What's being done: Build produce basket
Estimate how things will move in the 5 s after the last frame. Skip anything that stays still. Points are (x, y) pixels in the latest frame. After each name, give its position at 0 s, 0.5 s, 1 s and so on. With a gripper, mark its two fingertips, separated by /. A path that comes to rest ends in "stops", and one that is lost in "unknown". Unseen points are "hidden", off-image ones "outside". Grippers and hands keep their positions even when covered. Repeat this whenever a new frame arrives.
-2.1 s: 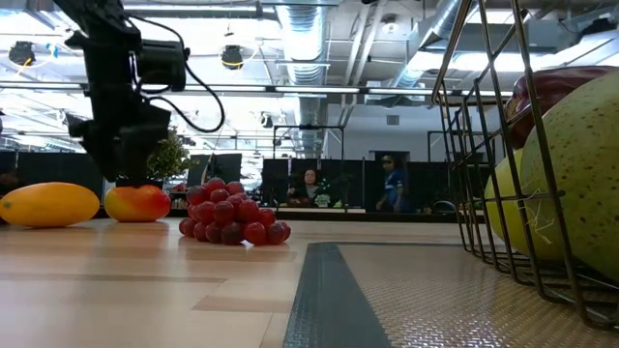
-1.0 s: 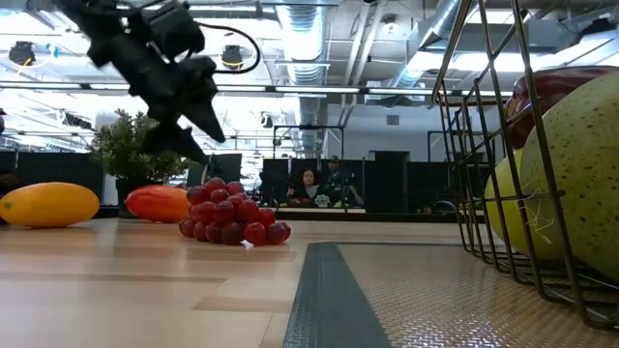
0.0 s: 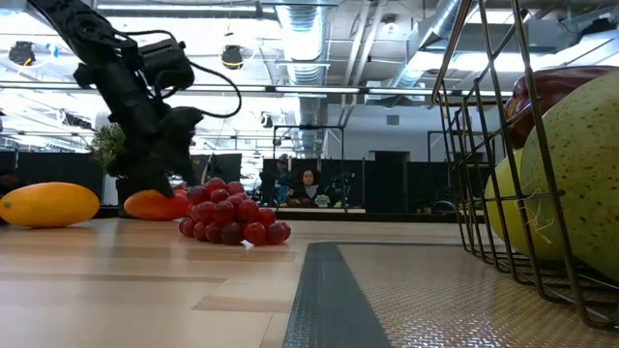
red-orange mango: (158, 205) (159, 204) (161, 204) (160, 203) (151, 202) (135, 203) (149, 200) (162, 197) (274, 205) (326, 208) (329, 208)
robot's left gripper: (175, 196)/(193, 185) (267, 161)/(278, 134) (204, 162)/(204, 162) (166, 183)/(166, 183) (200, 205)/(200, 205) (218, 151)/(219, 150) (131, 155)/(147, 166) (108, 202)/(126, 212) (211, 174)/(229, 149) (233, 131)/(250, 114) (212, 105)/(229, 89)
robot's right gripper: outside outside/(357, 6) outside/(353, 14) outside/(349, 24) outside/(352, 26) outside/(351, 29) outside/(352, 29) outside/(354, 31) outside/(350, 28) (315, 19)/(331, 45) (289, 147)/(317, 157)

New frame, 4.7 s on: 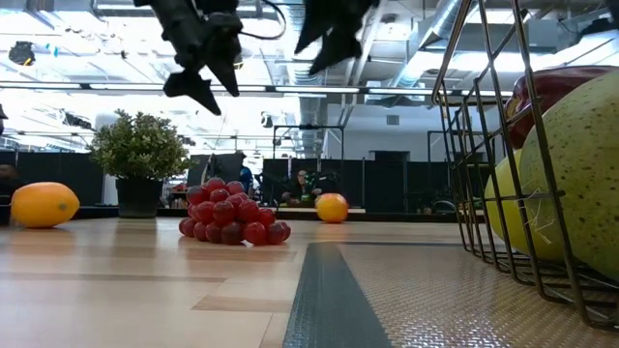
red-orange mango: (332, 208) (328, 208) (328, 208) (330, 208) (338, 208) (346, 209) (357, 209) (370, 208) (394, 208) (415, 210) (412, 211)
robot's left gripper: (220, 115)/(236, 98) (211, 106)/(227, 91) (232, 110)/(244, 96) (302, 154)/(312, 140) (318, 193)/(331, 184) (325, 179)/(331, 146) (234, 123)/(237, 89) (218, 47)/(225, 19) (205, 49)/(215, 27) (205, 53)/(216, 35) (215, 48)/(226, 27)
robot's right gripper: (295, 58)/(310, 76) (291, 175)/(321, 184) (300, 165)/(331, 173) (362, 68)/(391, 80) (365, 54)/(396, 67) (370, 53)/(399, 65) (361, 94)/(371, 106) (344, 178)/(342, 184) (370, 195)/(364, 199) (373, 155)/(372, 165) (360, 125)/(384, 139)

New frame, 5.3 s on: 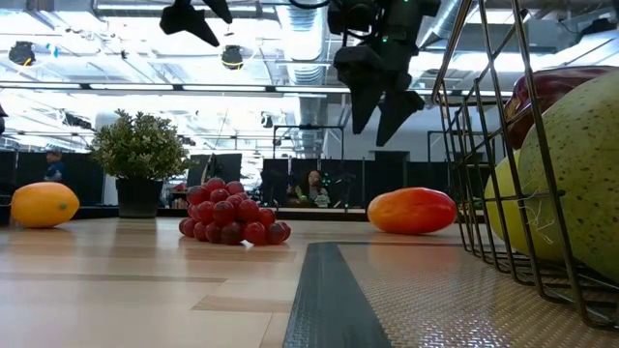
red-orange mango: (412, 211) (412, 211) (412, 211) (412, 211) (412, 211) (412, 211) (412, 211) (412, 211) (412, 211) (411, 211) (398, 199)
robot's left gripper: (218, 46)/(229, 25) outside outside outside outside outside outside outside outside outside outside
robot's right gripper: (356, 134)/(379, 146) (358, 122)/(379, 136) (350, 120)/(372, 135) (348, 120)/(373, 135) (343, 118)/(368, 134) (343, 118)/(368, 133) (336, 101)/(359, 120) (361, 100)/(383, 116) (387, 156)/(407, 169) (406, 207)/(427, 213) (418, 218)/(434, 222)

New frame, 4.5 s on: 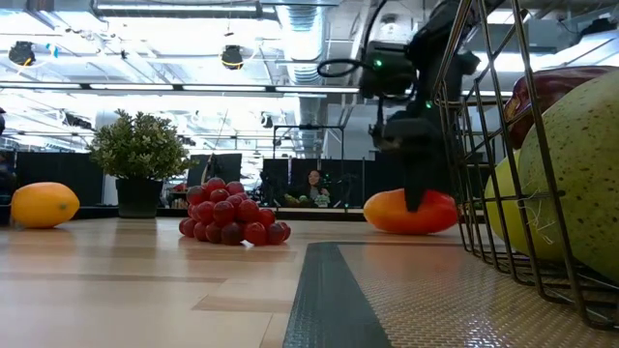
red-orange mango: (411, 211) (397, 198) (378, 163) (351, 60) hidden hidden (520, 0) (558, 0) (560, 11) (554, 8) (565, 32)
robot's right gripper: (409, 210)/(429, 216) (417, 218)/(434, 221) (377, 175)/(396, 189) (359, 8)/(372, 57) outside outside outside/(554, 3) outside outside outside outside

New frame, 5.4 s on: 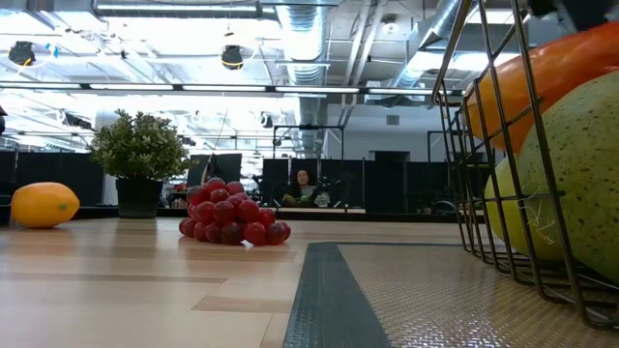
yellow mango: (45, 205) (45, 205) (45, 205) (45, 205) (45, 205) (37, 205) (103, 206) (115, 205) (118, 206) (130, 206) (183, 206)
bunch of red grapes: (233, 214) (233, 214) (233, 214) (233, 214) (233, 214) (233, 214) (233, 214) (270, 216) stops
robot's left gripper: outside (149, 20)/outside (79, 129)/(120, 131) (50, 160)/(98, 168) (32, 169)/(86, 185) (12, 182)/(75, 204) (75, 219)/(133, 228) (222, 200)/(255, 188) (185, 152)/(203, 152) (112, 147)/(146, 155) (98, 207)/(143, 209)
robot's right gripper: outside/(609, 31) outside/(475, 49) (445, 35)/(442, 72) (452, 45)/(444, 79) (462, 53)/(449, 82) (472, 59)/(453, 85) (480, 64)/(458, 86) (465, 65)/(440, 88) (458, 63)/(433, 88) (453, 75)/(429, 102) (457, 76)/(433, 102)

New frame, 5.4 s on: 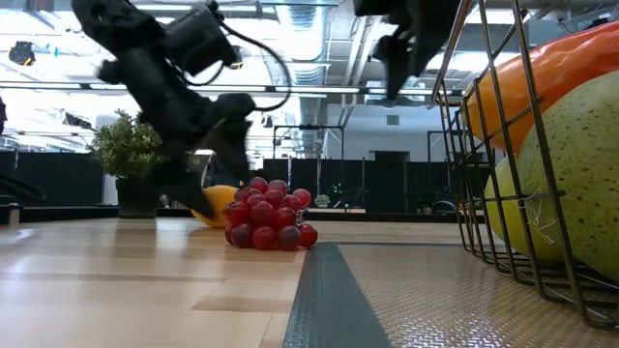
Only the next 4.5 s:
yellow mango: (224, 207) (223, 207) (223, 208) (226, 208) (225, 208) (225, 208) (237, 207) (248, 205) (296, 80) hidden
robot's left gripper: (215, 218)/(252, 193) (242, 188)/(267, 145) (182, 99)/(200, 44) (167, 36)/outside (165, 36)/outside (164, 40)/outside (163, 45)/outside (163, 46)/outside (165, 45)/outside (168, 39)/outside
robot's right gripper: (421, 78)/(395, 101) (324, 74)/(323, 95) (266, 93)/(271, 117) (207, 104)/(223, 129) (213, 129)/(237, 144) (199, 170)/(227, 183) (204, 199)/(234, 210) (217, 216)/(241, 223) (247, 93)/(268, 115) outside

